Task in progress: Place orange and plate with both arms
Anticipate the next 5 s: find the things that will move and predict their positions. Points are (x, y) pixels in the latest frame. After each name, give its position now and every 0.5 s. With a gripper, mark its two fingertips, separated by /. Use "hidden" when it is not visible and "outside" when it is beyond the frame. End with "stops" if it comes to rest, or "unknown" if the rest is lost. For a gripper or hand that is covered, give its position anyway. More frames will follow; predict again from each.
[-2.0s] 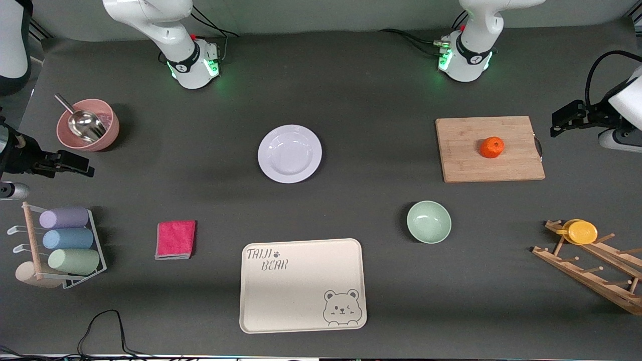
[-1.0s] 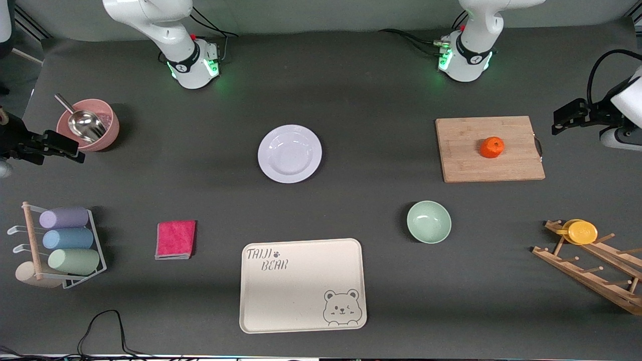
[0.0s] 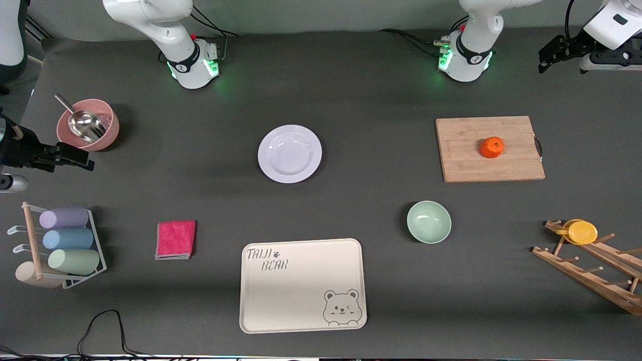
orange: (492, 147) (492, 147) (492, 147) (492, 147) (492, 147) (492, 147) (496, 148) (517, 134) (440, 127) (388, 132) (344, 139)
robot's left gripper: (542, 70)/(580, 70) (530, 95)/(566, 96) (511, 123)/(542, 123) (495, 138)/(523, 139) (485, 146)/(511, 147) (481, 149)/(505, 150) (487, 150)/(506, 150) (511, 133)/(535, 133) (430, 129)/(454, 127) (336, 118)/(359, 115) (286, 131)/(307, 127)
robot's right gripper: (56, 169)/(92, 167) (93, 182)/(119, 181) (116, 194)/(131, 197) (139, 201)/(149, 205) (143, 193)/(153, 197) (150, 190)/(158, 191) (162, 188)/(166, 187) (167, 191)/(170, 187) (172, 193)/(174, 188) (179, 192)/(182, 186) (189, 186)/(190, 182)

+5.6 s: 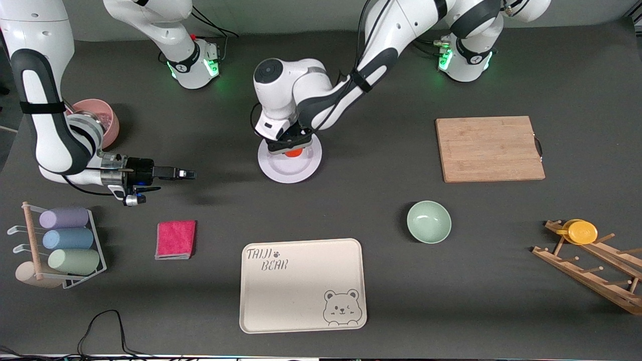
robot's left gripper: (283, 150)/(301, 145) (282, 152)/(299, 148) (278, 153)/(296, 149) (275, 153)/(300, 147) (293, 149)/(324, 141) (385, 167)/(420, 158) (458, 178)/(495, 170) (527, 173)/(568, 171) (544, 160)/(587, 160) (549, 154)/(593, 154) (553, 152)/(598, 152)
robot's right gripper: (197, 176)/(196, 175) (202, 170)/(201, 168) (200, 169)/(200, 165) (200, 169)/(200, 165) (209, 165)/(209, 157) (238, 161)/(237, 150) (246, 161)/(246, 150) (256, 158)/(257, 147) (267, 157)/(267, 147) (268, 155)/(269, 153) (269, 154)/(269, 153)

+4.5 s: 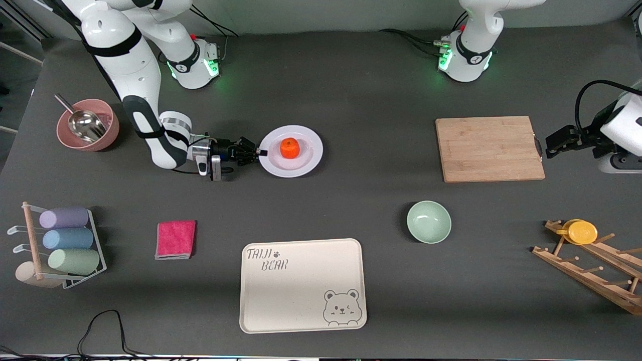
orange: (290, 148) (291, 151) (292, 153) (289, 178) (295, 230) (303, 264) (300, 279) stops
pale lavender plate: (291, 151) (291, 157) (292, 162) (288, 188) (294, 239) (302, 273) (298, 288) stops
robot's right gripper: (268, 154)/(269, 153) (269, 154)/(269, 153) (270, 158)/(270, 158) (263, 188)/(263, 188) (267, 239)/(267, 239) (274, 272)/(274, 272) (272, 283)/(272, 283) (273, 283)/(273, 283) (268, 285)/(269, 285) (255, 285)/(262, 282) (229, 274)/(243, 269)

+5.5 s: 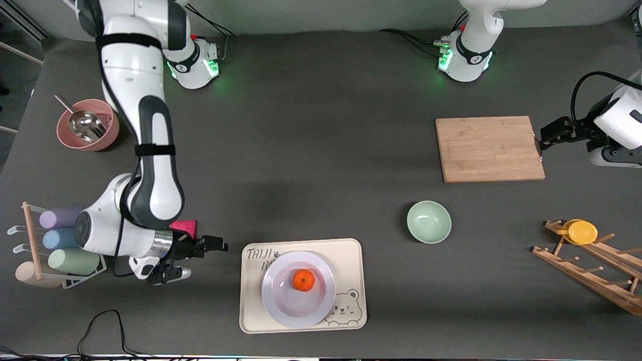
robot's right gripper: (205, 255)/(227, 249) (174, 236)/(200, 229) (142, 225)/(171, 218) (106, 215)/(136, 211) (81, 211)/(114, 208) (67, 205)/(101, 201) (60, 202)/(94, 200) (62, 197)/(96, 195) (69, 197)/(103, 194) (69, 192)/(104, 187) (62, 179)/(96, 174)

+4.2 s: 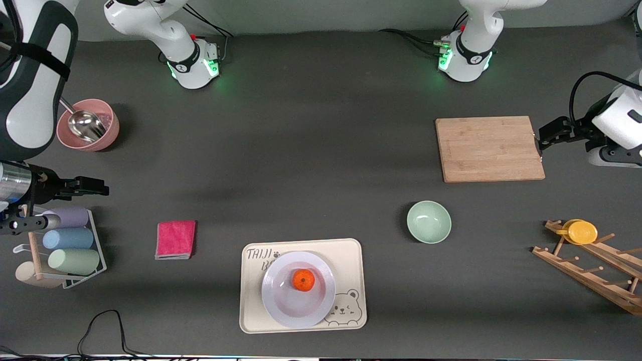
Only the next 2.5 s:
robot's right gripper: (72, 196)/(106, 191) (65, 188)/(99, 183) (62, 172)/(97, 167) (87, 158)/(122, 153) (76, 147)/(111, 142) (81, 145)/(116, 140)

